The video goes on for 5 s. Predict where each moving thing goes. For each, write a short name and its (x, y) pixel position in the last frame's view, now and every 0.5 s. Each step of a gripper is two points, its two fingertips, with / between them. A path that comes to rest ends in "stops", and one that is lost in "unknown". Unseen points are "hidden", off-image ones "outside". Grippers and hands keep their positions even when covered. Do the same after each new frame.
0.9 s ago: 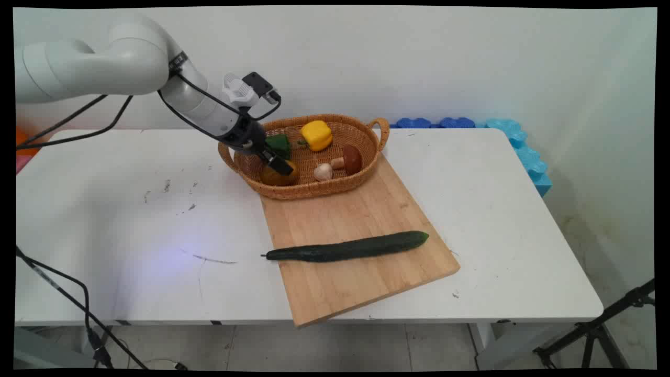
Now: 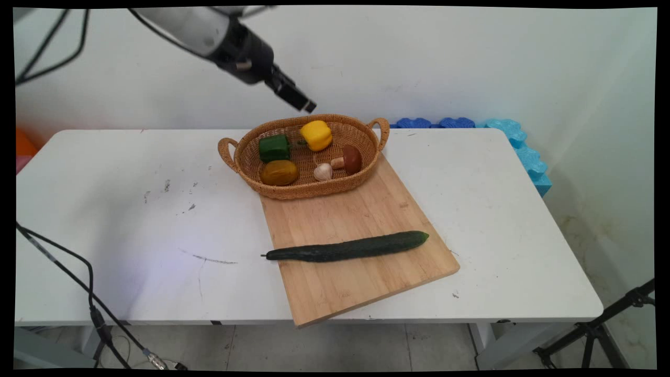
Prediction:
black robot gripper: (311, 109)/(303, 106) (312, 91)/(307, 85) (260, 115)/(258, 88) (234, 135)/(235, 98) (225, 153)/(228, 113) (216, 170)/(221, 128) (257, 188)/(252, 147) (308, 219)/(294, 181) (327, 240)/(312, 204) (338, 252)/(322, 217) (349, 264)/(333, 230)

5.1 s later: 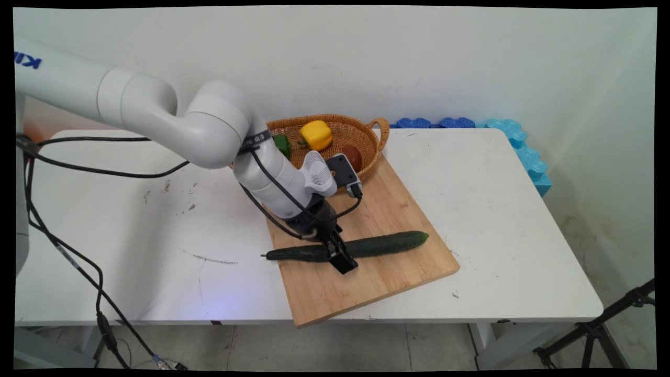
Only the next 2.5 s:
long dark green cucumber: (348, 249) (347, 253) (345, 247) (327, 198) (294, 160) (280, 149)
black robot gripper: (352, 267)/(336, 234) (346, 264)/(338, 246) (347, 258)/(338, 241) (332, 204)/(322, 191) (301, 163)/(292, 153) (286, 152)/(278, 142)

